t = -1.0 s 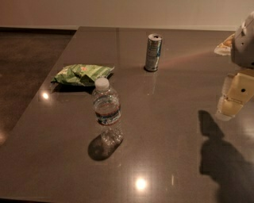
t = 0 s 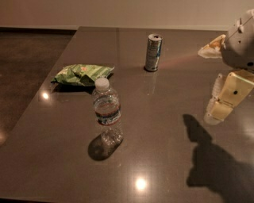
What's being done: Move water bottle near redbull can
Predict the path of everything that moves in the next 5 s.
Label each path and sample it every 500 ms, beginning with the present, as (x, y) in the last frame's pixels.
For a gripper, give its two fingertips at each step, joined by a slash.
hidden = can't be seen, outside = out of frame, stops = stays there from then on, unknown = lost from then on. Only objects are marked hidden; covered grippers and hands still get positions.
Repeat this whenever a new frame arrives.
clear plastic water bottle: (108, 112) (108, 112) (108, 112) (108, 112) (108, 112) (109, 110) (113, 105) (128, 91) (132, 87) (136, 77) (140, 67)
robot gripper: (210, 121)/(200, 53) (181, 126)/(174, 59) (149, 131)/(148, 65) (121, 135)/(126, 71) (106, 139)/(113, 75) (99, 124)/(107, 84) (102, 111)/(108, 89) (118, 94)/(123, 76) (123, 89)/(128, 71) (126, 77)/(131, 62) (130, 66)/(134, 53)

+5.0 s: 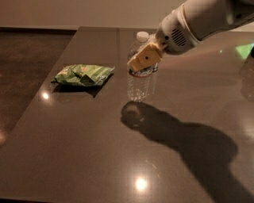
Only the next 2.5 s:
clear plastic water bottle: (140, 67) (147, 61) (154, 55) (159, 52) (160, 54) (160, 55)
robot gripper: (130, 66)/(134, 53) (137, 59)/(141, 48) (145, 53)/(148, 43) (150, 50)/(153, 40) (151, 52)/(154, 43) (151, 51)/(154, 43)

